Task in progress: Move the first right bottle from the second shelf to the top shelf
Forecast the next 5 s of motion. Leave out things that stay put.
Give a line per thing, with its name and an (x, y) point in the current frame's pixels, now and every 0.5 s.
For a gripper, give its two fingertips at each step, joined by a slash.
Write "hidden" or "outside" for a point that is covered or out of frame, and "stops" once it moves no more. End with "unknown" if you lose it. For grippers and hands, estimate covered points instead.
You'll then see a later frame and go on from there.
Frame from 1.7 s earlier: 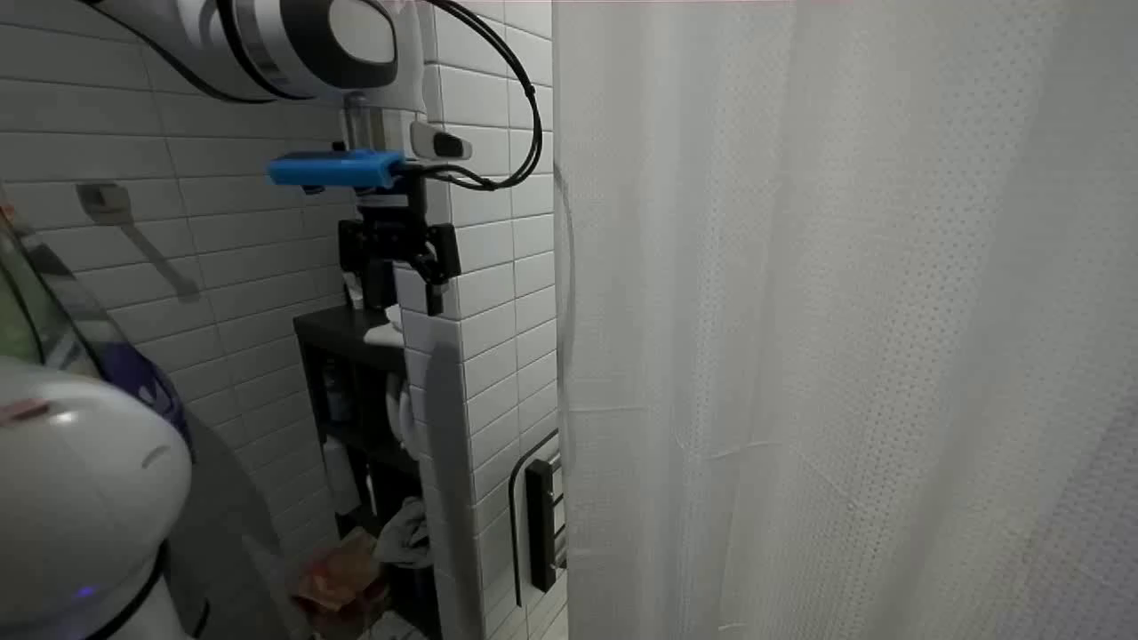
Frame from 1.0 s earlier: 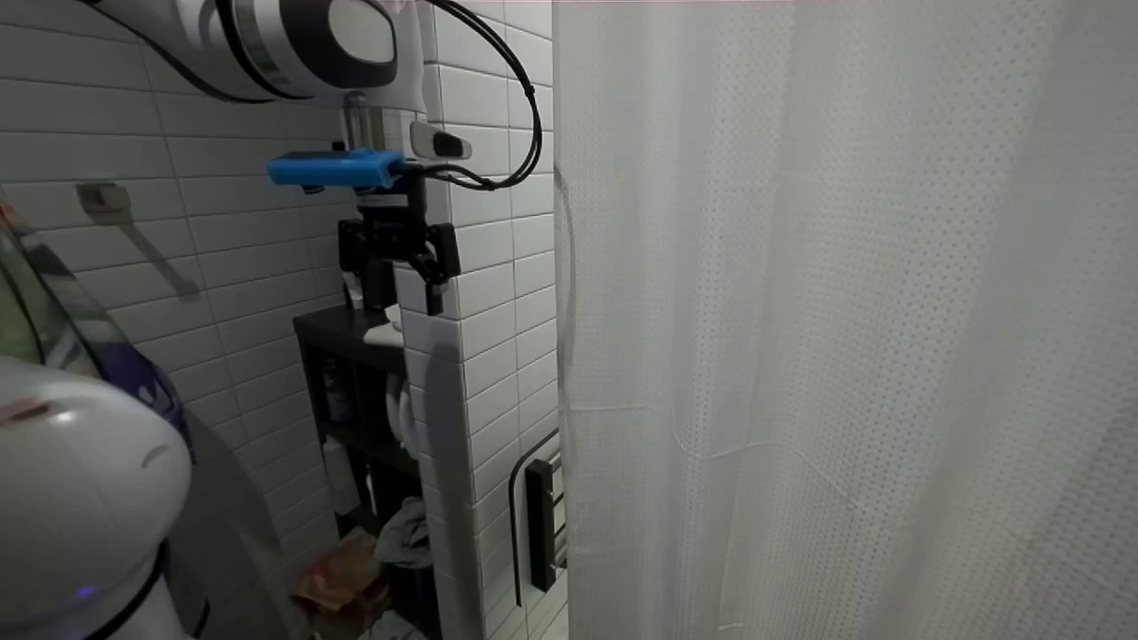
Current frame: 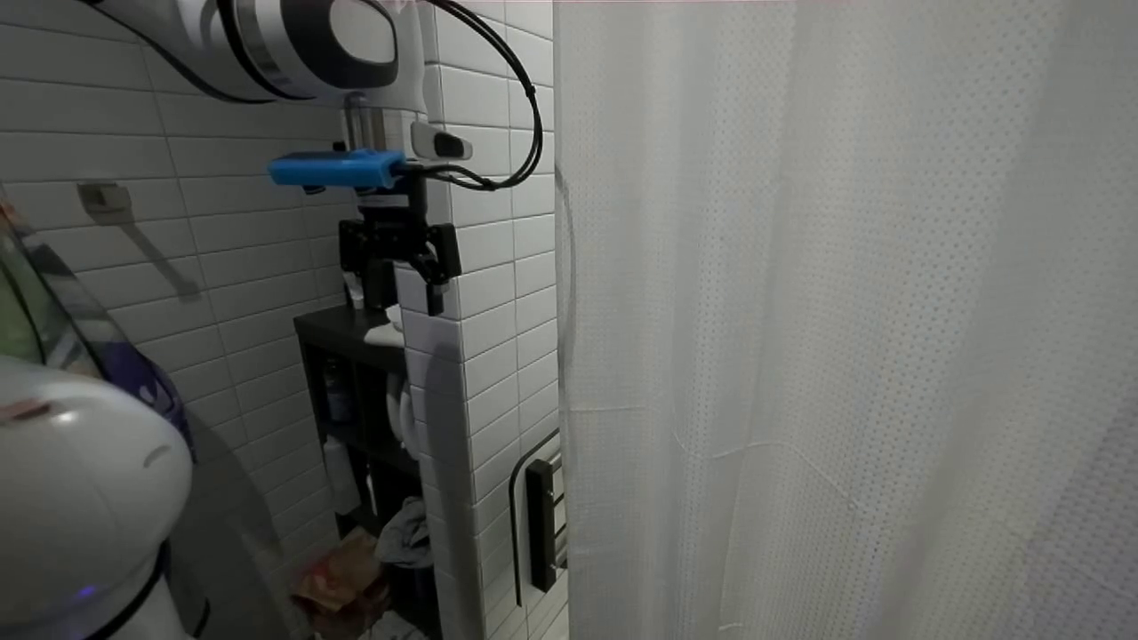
gripper: (434, 315)/(376, 308) (434, 315)/(376, 308) (434, 315)/(376, 308) (434, 316)/(375, 309) (438, 367)/(376, 361) (418, 400)/(352, 391) (367, 402)/(299, 390) (350, 401)/(280, 388) (338, 398)/(266, 388) (330, 378)/(258, 380) (328, 348)/(262, 367)

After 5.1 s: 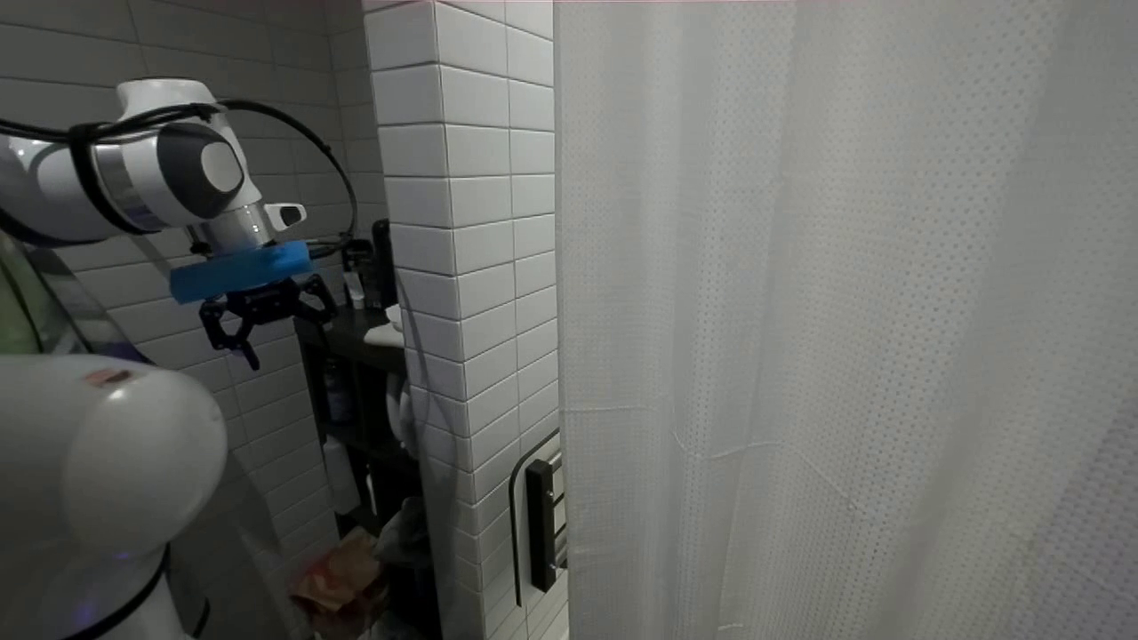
gripper: (326, 346)/(260, 366) (319, 343)/(257, 367) (319, 342)/(257, 366) (293, 327)/(239, 360) (292, 310)/(255, 351) (298, 294)/(276, 337) (305, 320)/(297, 363) (308, 349)/(306, 389) (309, 351)/(307, 391) (308, 350)/(308, 390) (294, 342)/(307, 375)

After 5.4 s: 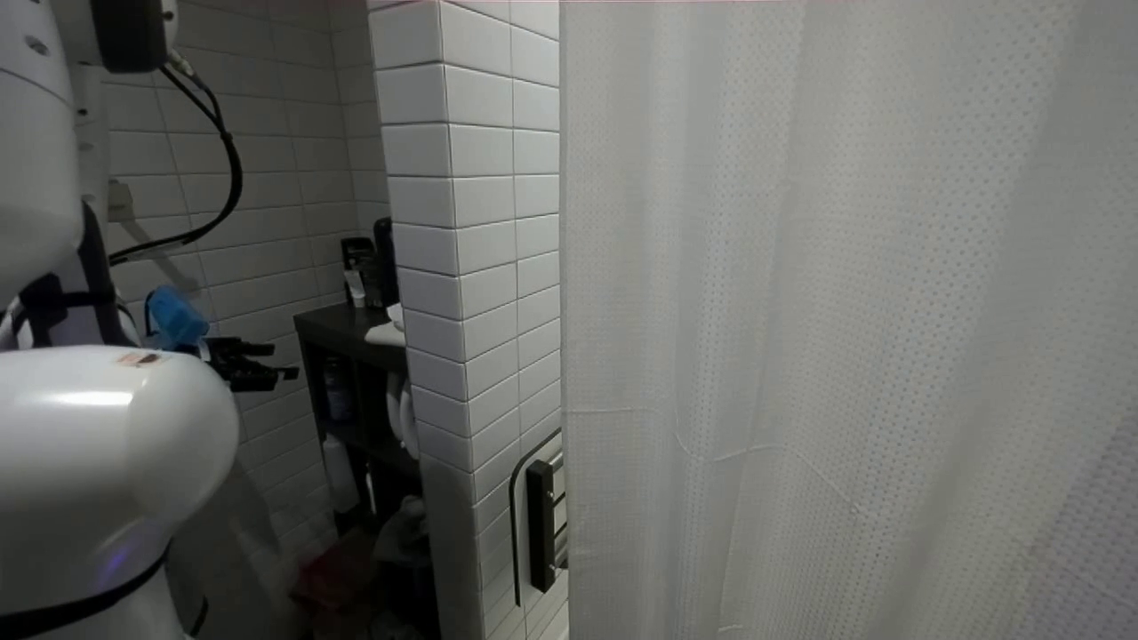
gripper: (273, 350)/(296, 371) (286, 348)/(314, 357) (293, 355)/(322, 361) (293, 356)/(322, 363) (310, 366)/(337, 373) (346, 373)/(368, 376) (370, 384)/(391, 385) (368, 385)/(389, 385) (368, 397)/(390, 401) (367, 402)/(395, 412) (369, 407)/(398, 418)

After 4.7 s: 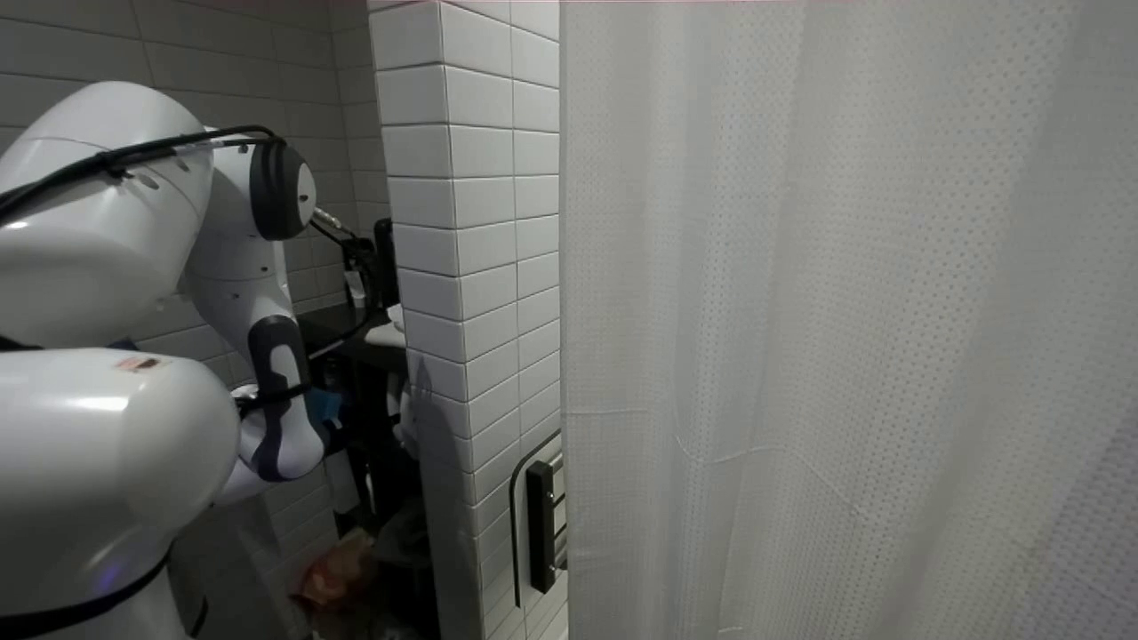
gripper: (368, 405)/(397, 416) (365, 406)/(394, 417) (351, 404)/(380, 414) (350, 404)/(379, 413) (356, 395)/(382, 407) (364, 389)/(385, 404) (390, 395)/(407, 412) (396, 397)/(414, 414) (379, 396)/(399, 413) (377, 392)/(396, 408) (385, 388)/(405, 404)

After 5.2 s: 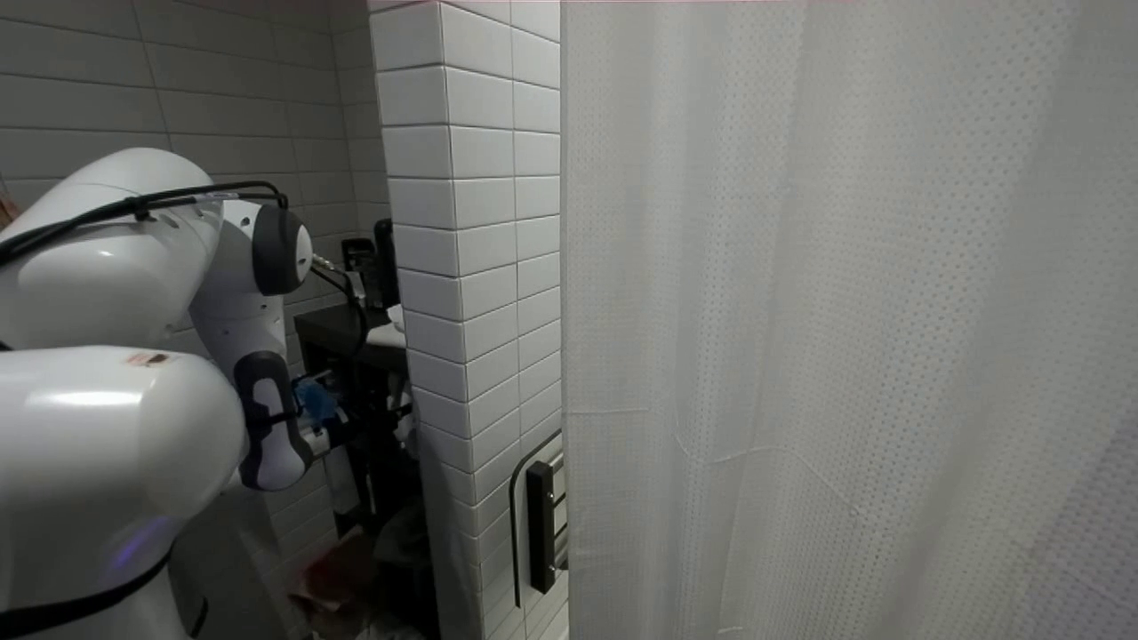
white bottle with blue cap: (420, 412) (420, 412) (420, 412) (420, 412) (423, 412) (425, 412) (423, 411) (417, 414) (406, 417) (401, 421) (393, 429)
gripper: (389, 390)/(409, 405) (397, 391)/(417, 406) (399, 389)/(418, 402) (401, 391)/(420, 402) (412, 393)/(423, 399) (417, 393)/(422, 396) (418, 394)/(422, 397) (411, 395)/(415, 398) (403, 399)/(407, 402) (398, 409)/(403, 412) (388, 420)/(393, 423)

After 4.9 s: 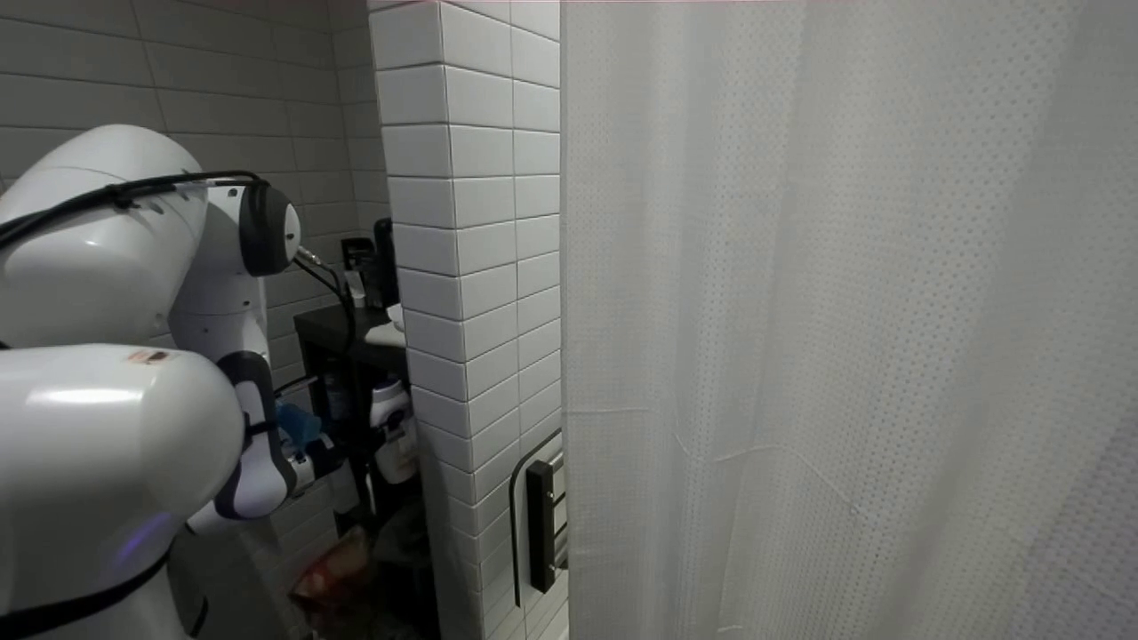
white bottle with blue cap: (395, 428) (382, 435) (379, 419) (371, 398) (360, 364) (346, 330) (319, 290) (331, 263) (357, 259) (374, 260) (375, 263)
gripper: (390, 419)/(395, 422) (377, 424)/(384, 427) (373, 409)/(381, 412) (363, 385)/(372, 389) (363, 347)/(373, 350) (335, 319)/(346, 322) (308, 277)/(319, 281) (328, 245)/(339, 248) (353, 240)/(362, 242) (371, 244)/(380, 246) (365, 247)/(383, 250)

